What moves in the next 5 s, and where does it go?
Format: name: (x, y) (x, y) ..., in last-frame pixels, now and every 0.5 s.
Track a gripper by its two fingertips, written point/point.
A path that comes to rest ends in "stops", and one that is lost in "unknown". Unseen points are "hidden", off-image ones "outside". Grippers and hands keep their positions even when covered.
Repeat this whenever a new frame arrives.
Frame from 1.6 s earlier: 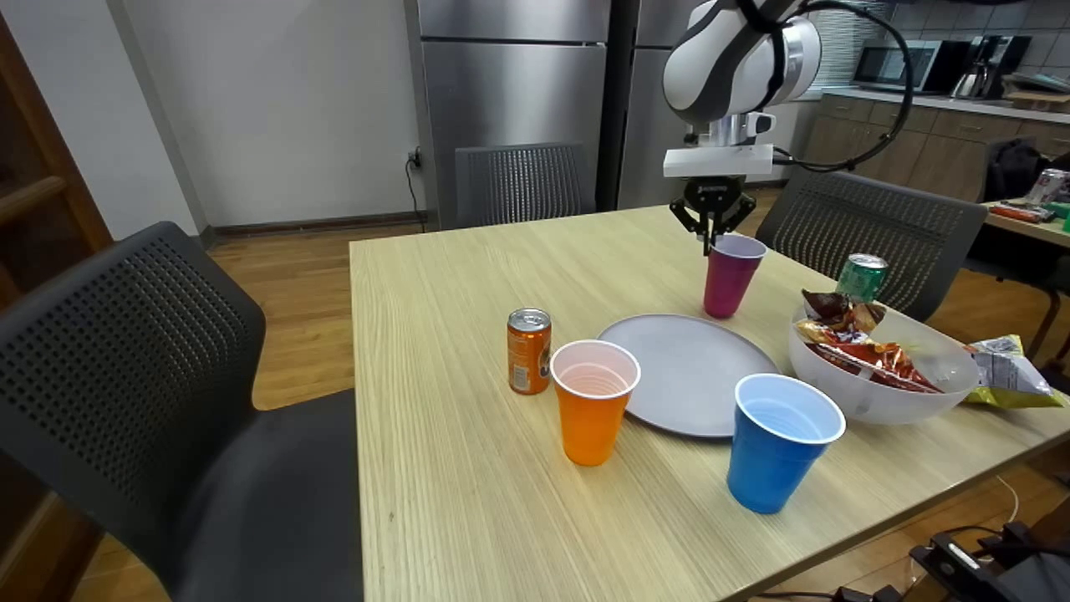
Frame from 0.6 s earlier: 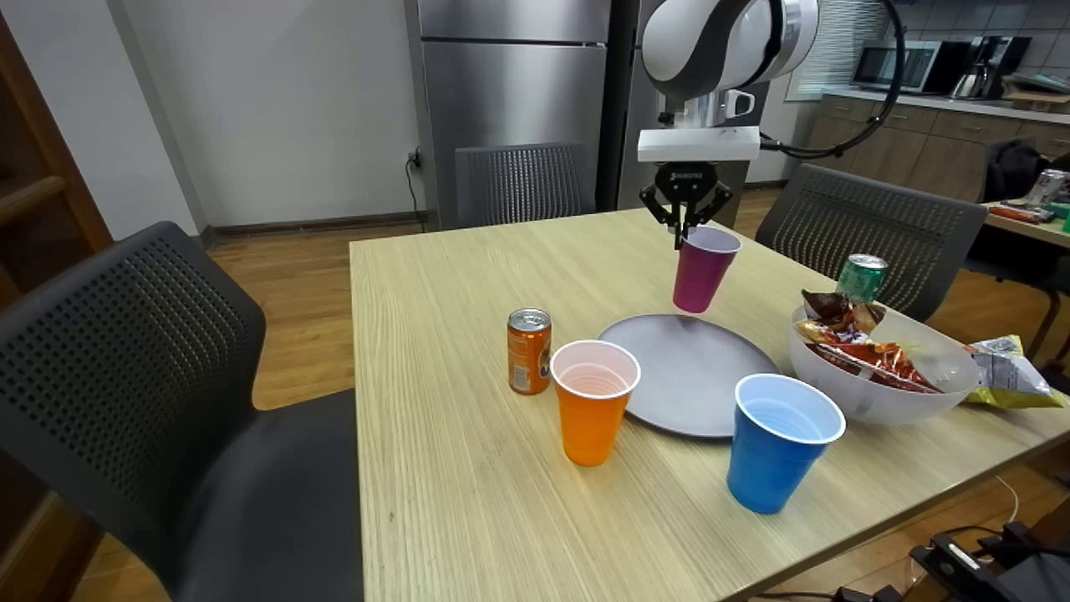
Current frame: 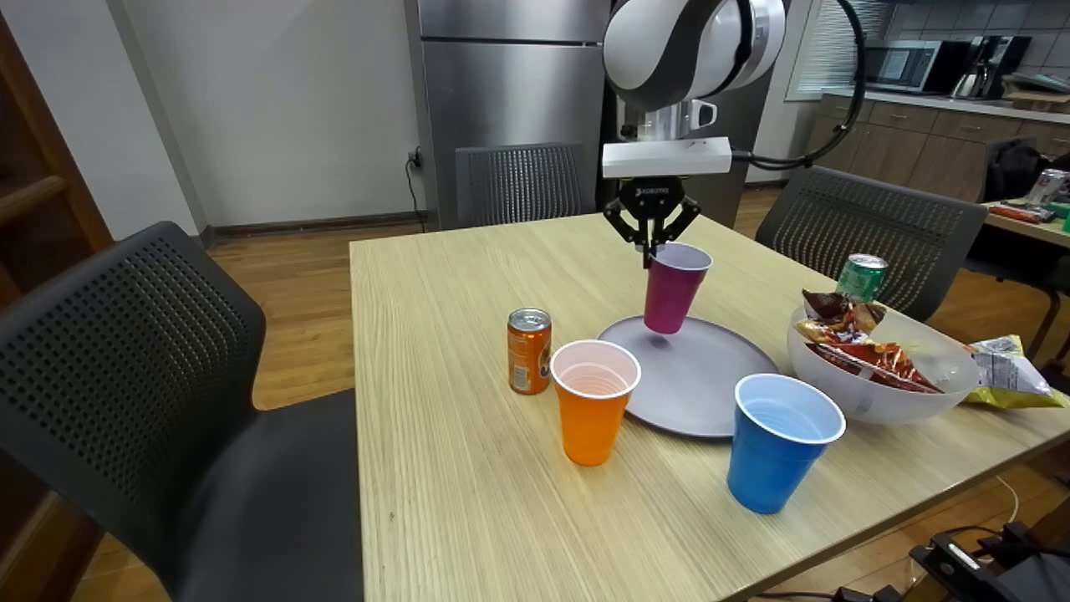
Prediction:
purple plastic cup: (674, 288) (667, 297) (661, 306) stops
gripper: (650, 266)/(647, 266) (641, 280)/(638, 280) (645, 287)/(629, 288) (651, 274)/(600, 277) (636, 250)/(573, 253) (629, 246)/(563, 252) (634, 262)/(566, 274) (661, 274)/(593, 295) (667, 282)/(604, 310) (664, 285)/(602, 313) (645, 304)/(582, 335)

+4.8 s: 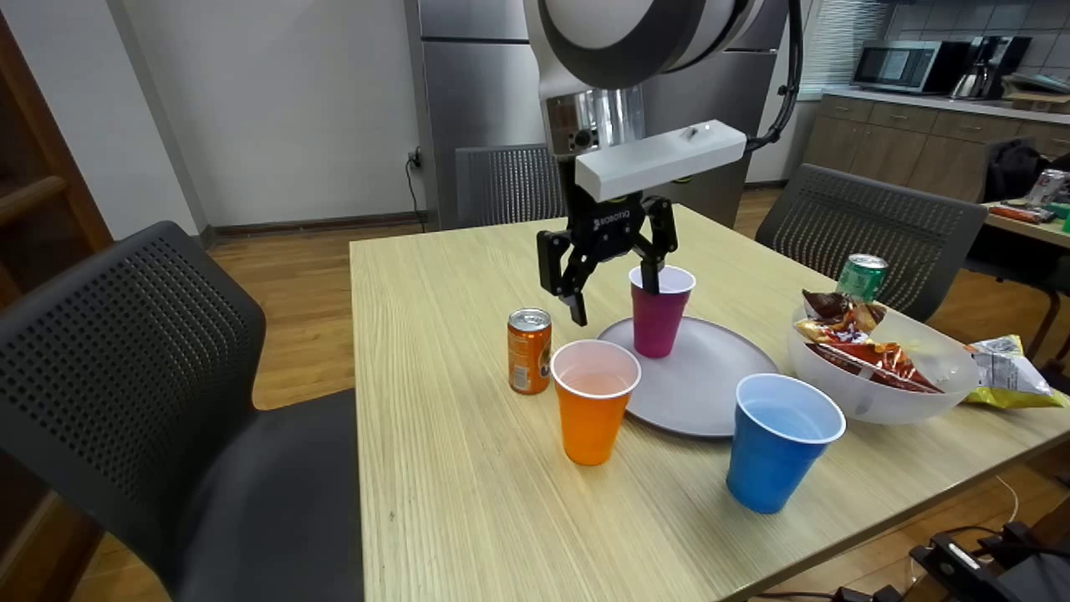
orange plastic cup: (594, 400) (594, 400) (594, 400) (593, 400) (586, 401) (581, 401) (587, 378) (602, 345) (615, 323) (615, 329) (621, 333)
gripper: (646, 293)/(583, 322) (650, 325)/(589, 357) (647, 349)/(584, 376) (639, 365)/(591, 383) (619, 385)/(608, 389) (614, 389)/(612, 389) (621, 367)/(619, 367) (634, 337)/(632, 337) (644, 321)/(643, 321) (644, 330)/(643, 329) (651, 336)/(649, 336)

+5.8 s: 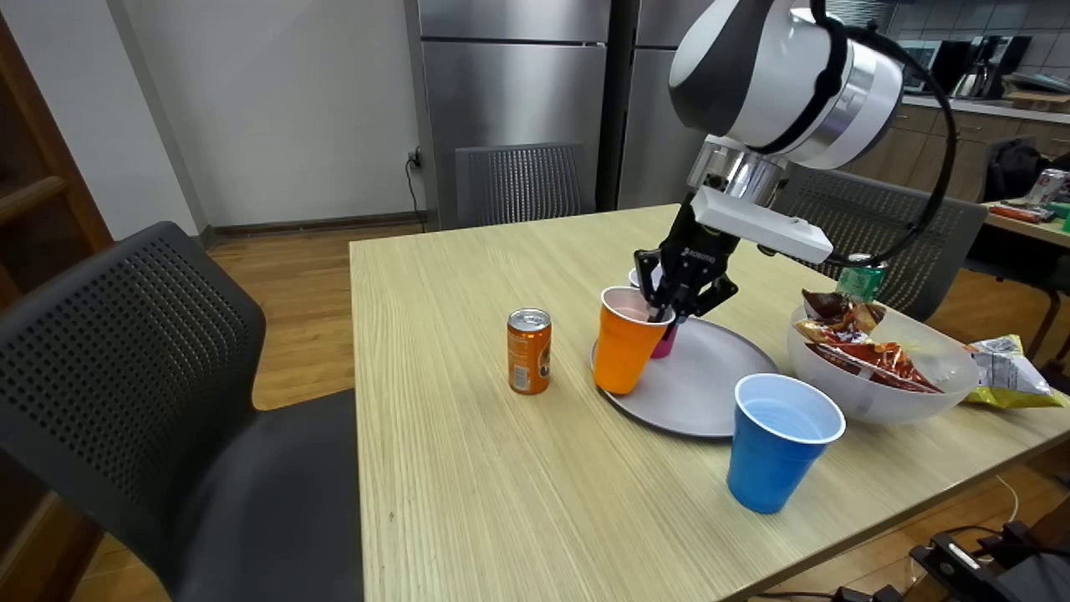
orange plastic cup: (630, 339) (636, 341) (640, 343) (623, 338) (628, 339) (640, 342) (664, 345) (679, 352) (682, 355) (682, 359) (682, 363)
gripper: (661, 337)/(650, 335) (680, 338)/(635, 326) (682, 336)/(632, 324) (656, 341)/(640, 337) (651, 339)/(650, 339) (669, 341)/(667, 341) (697, 343)/(695, 342) (710, 349)/(708, 349) (713, 351)/(711, 351) (721, 355)/(704, 354) (739, 348)/(689, 344)

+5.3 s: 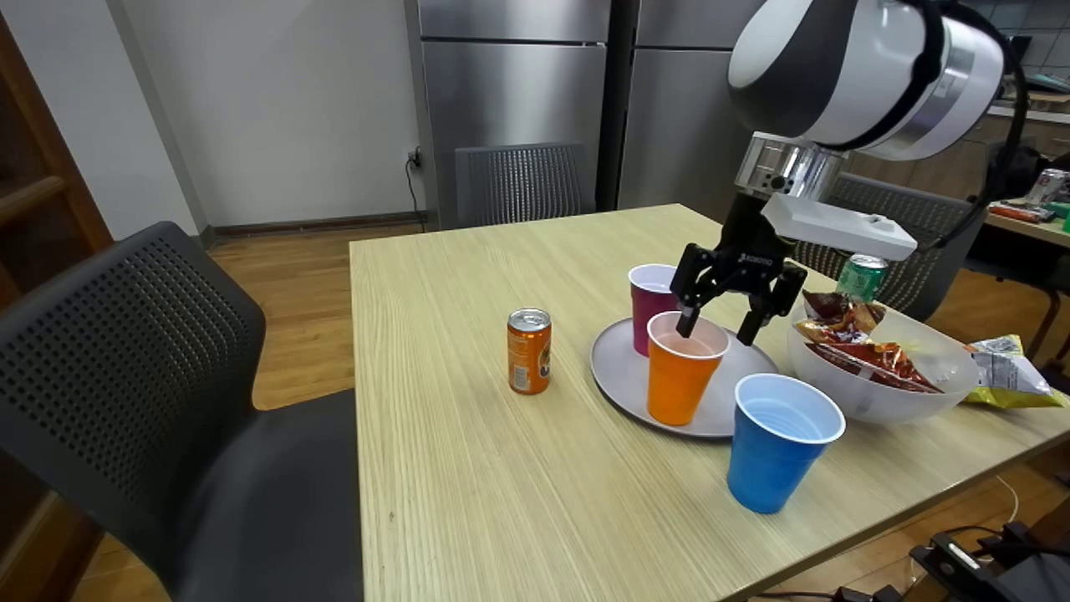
blue plastic cup: (781, 440) (781, 440) (781, 440) (781, 440) (781, 440) (781, 440) (787, 442) (796, 447) (799, 452) (795, 445) (794, 414)
gripper: (740, 341)/(686, 337) (750, 318)/(690, 312) (783, 313)/(721, 308) (854, 335)/(790, 336) (878, 342)/(818, 348) (882, 373)/(828, 386) (892, 412)/(842, 433) (873, 440)/(849, 453) (852, 443)/(849, 444) (841, 436)/(839, 437) (838, 405)/(836, 406)

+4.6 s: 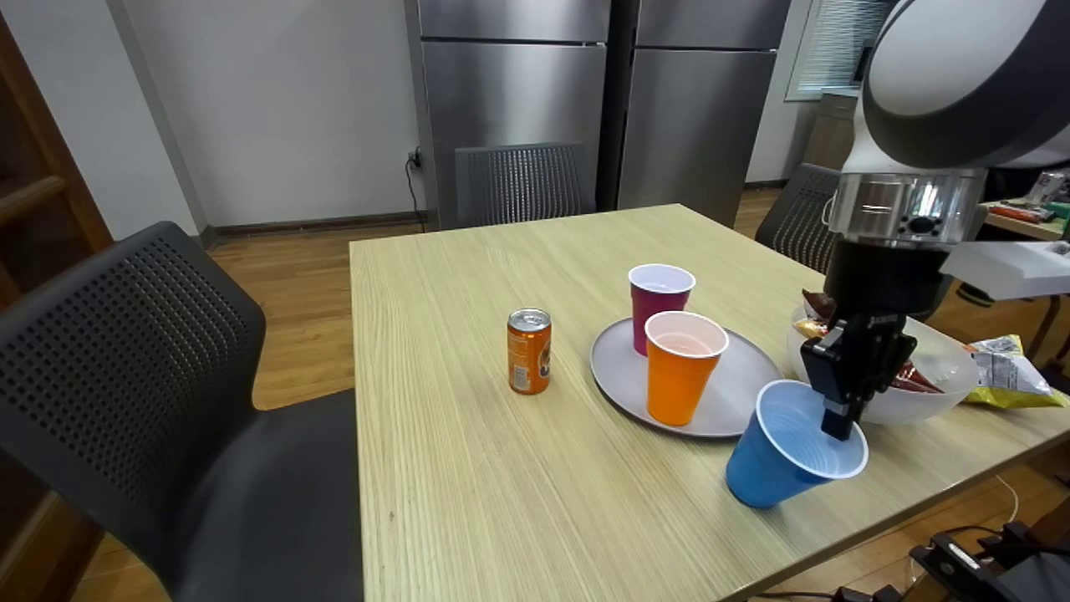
blue plastic cup: (794, 443) (794, 407) (804, 395) (814, 384) (821, 373) (809, 359) (797, 345) (784, 336) (768, 336) (757, 339) (755, 341)
gripper: (840, 433)/(837, 434) (841, 398)/(838, 399) (857, 385)/(854, 386) (867, 380)/(864, 381) (870, 367)/(867, 368) (857, 349)/(854, 349) (848, 339)/(845, 339) (829, 334)/(825, 334) (810, 334)/(806, 334) (794, 339)/(791, 338) (794, 340)/(791, 339)

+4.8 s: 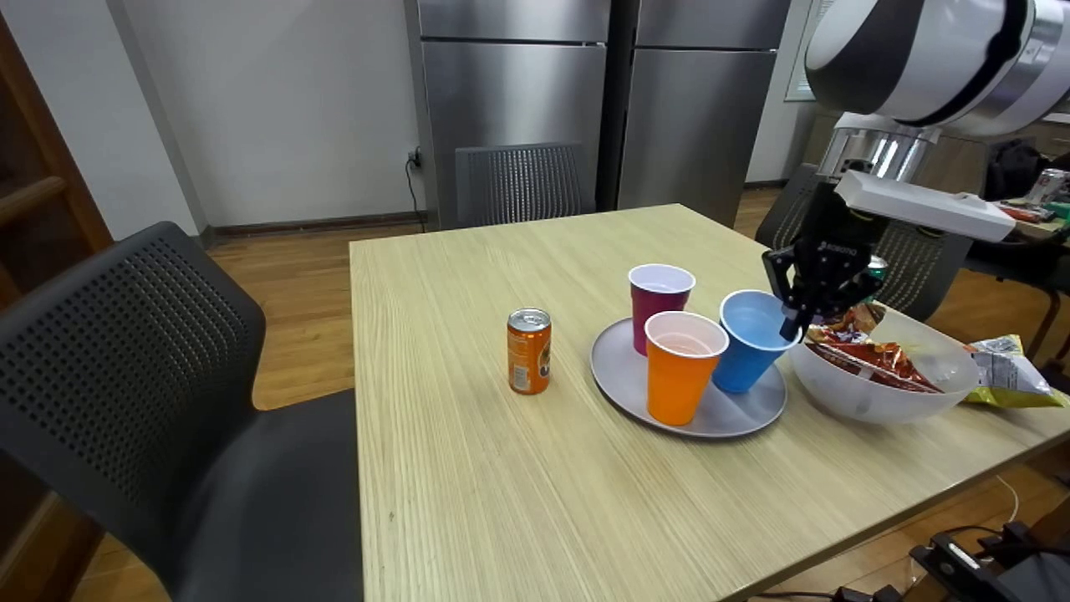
gripper: (793, 340)/(789, 340) (796, 340)/(792, 339) (792, 343)/(788, 342) (788, 342)/(784, 341) (786, 341)/(783, 340) (783, 341)/(779, 339) (786, 343)/(772, 337) (810, 347)/(756, 322) (824, 343)/(755, 311) (837, 327)/(768, 294) (886, 312)/(811, 276)

